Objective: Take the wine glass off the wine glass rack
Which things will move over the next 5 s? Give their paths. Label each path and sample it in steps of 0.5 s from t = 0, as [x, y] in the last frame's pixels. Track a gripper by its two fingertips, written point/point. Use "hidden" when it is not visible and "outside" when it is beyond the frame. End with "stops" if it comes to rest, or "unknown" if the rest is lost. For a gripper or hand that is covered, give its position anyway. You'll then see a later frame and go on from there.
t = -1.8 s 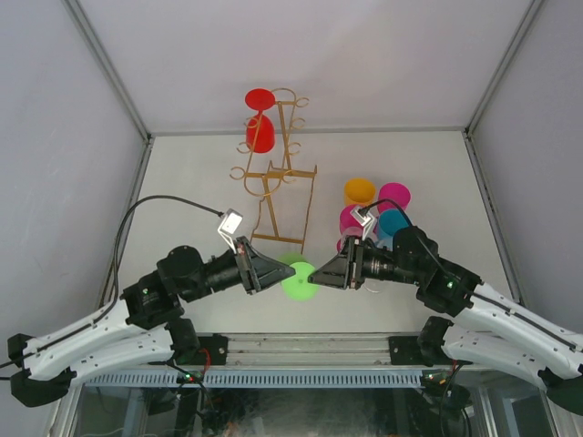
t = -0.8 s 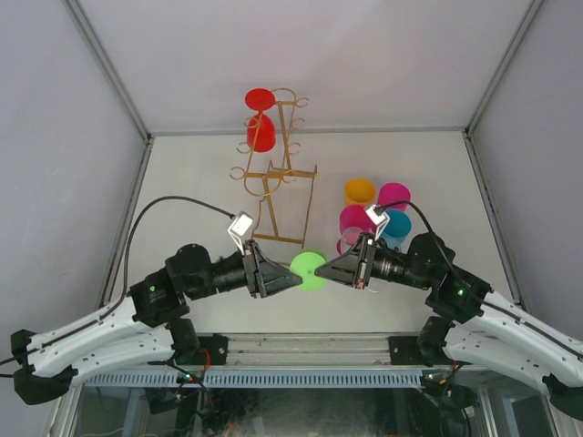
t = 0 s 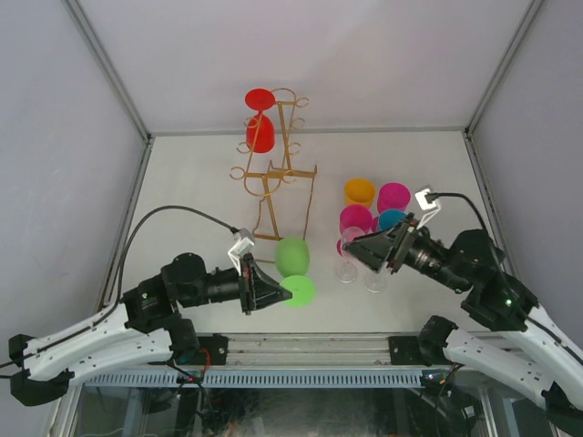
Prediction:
green wine glass: [294, 266] [297, 288] [303, 297] [310, 303] [320, 297] [329, 289] [333, 290] [334, 285] stops
robot's left gripper: [290, 293]/[290, 293] [276, 328]/[276, 328] [272, 343]/[272, 343] [271, 342]/[271, 342] [274, 304]/[269, 346] [251, 270]/[266, 303] [217, 251]/[245, 263] [220, 260]/[249, 269] [217, 260]/[246, 269] [218, 260]/[247, 269] [216, 260]/[244, 262]
robot's right gripper: [344, 243]/[353, 238] [363, 241]/[374, 235] [319, 265]/[327, 264] [319, 287]/[319, 287] [327, 278]/[327, 278] [328, 288]/[329, 288] [326, 292]/[327, 292] [327, 282]/[328, 282] [324, 283]/[326, 282] [325, 277]/[328, 276] [323, 269]/[331, 265]

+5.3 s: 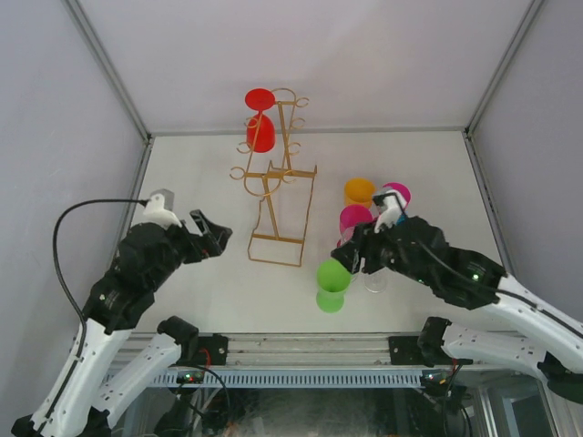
red wine glass: [261, 123] [261, 123] [261, 123] [261, 123] [261, 123] [260, 123] [256, 121] [250, 117] [254, 112] [248, 111] [232, 112]
robot's left gripper: [201, 236]/[229, 230] [180, 170]/[206, 158] [196, 124]/[215, 108] [223, 101]/[233, 84] [247, 100]/[253, 91] [249, 101]/[252, 97] [248, 96]/[248, 96] [246, 91]/[246, 91] [245, 87]/[245, 87] [238, 85]/[238, 85] [224, 84]/[224, 84]
robot's right gripper: [334, 251]/[348, 246] [369, 245]/[389, 239] [370, 244]/[391, 238] [363, 244]/[385, 239] [355, 246]/[377, 242] [352, 250]/[375, 245] [352, 252]/[375, 247] [351, 252]/[375, 248] [353, 253]/[377, 249] [355, 253]/[378, 249] [358, 254]/[381, 251]

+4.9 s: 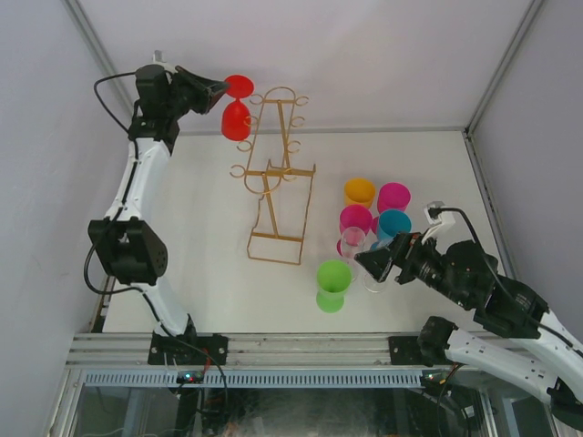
red wine glass: [237, 110] [199, 126] [191, 210] [228, 256] [253, 278] [279, 287] [283, 279] [283, 270] [281, 275] [292, 293] [301, 305]
robot's left gripper: [227, 84]/[227, 84] [192, 97]/[192, 97] [192, 193]/[192, 193] [225, 243]/[225, 243] [248, 272]/[248, 272] [276, 283]/[276, 283] [278, 278]/[278, 278] [278, 288]/[278, 288] [265, 309]/[265, 309] [261, 336]/[261, 336] [259, 333]/[256, 342]
robot's right gripper: [357, 254]/[380, 251] [362, 253]/[384, 250] [360, 251]/[381, 249] [349, 256]/[366, 256] [328, 259]/[341, 259] [306, 277]/[314, 275] [295, 289]/[295, 289] [293, 285]/[294, 284] [331, 237]/[340, 233] [315, 258]/[322, 256] [311, 282]/[311, 282]

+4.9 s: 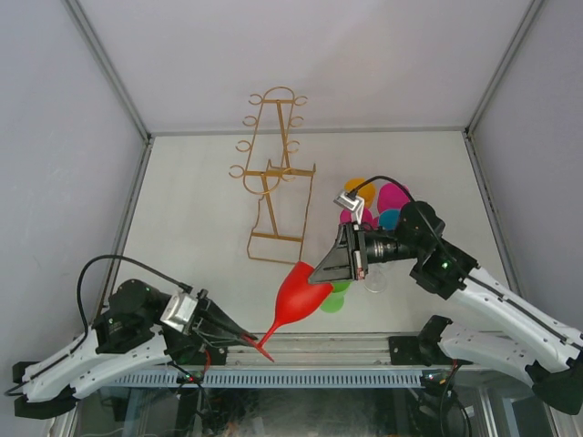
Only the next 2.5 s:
red wine glass: [297, 301] [326, 330] [371, 310] [374, 292] stops
robot's left gripper: [257, 339]/[256, 341] [259, 304]/[254, 346] [252, 280]/[263, 313] [221, 259]/[244, 279] [187, 248]/[219, 255] [135, 229]/[172, 216]
robot's right gripper: [308, 280]/[308, 280] [334, 314]/[334, 314] [365, 301]/[365, 301] [366, 287]/[369, 286] [372, 249]/[401, 244] [421, 192]/[461, 200]

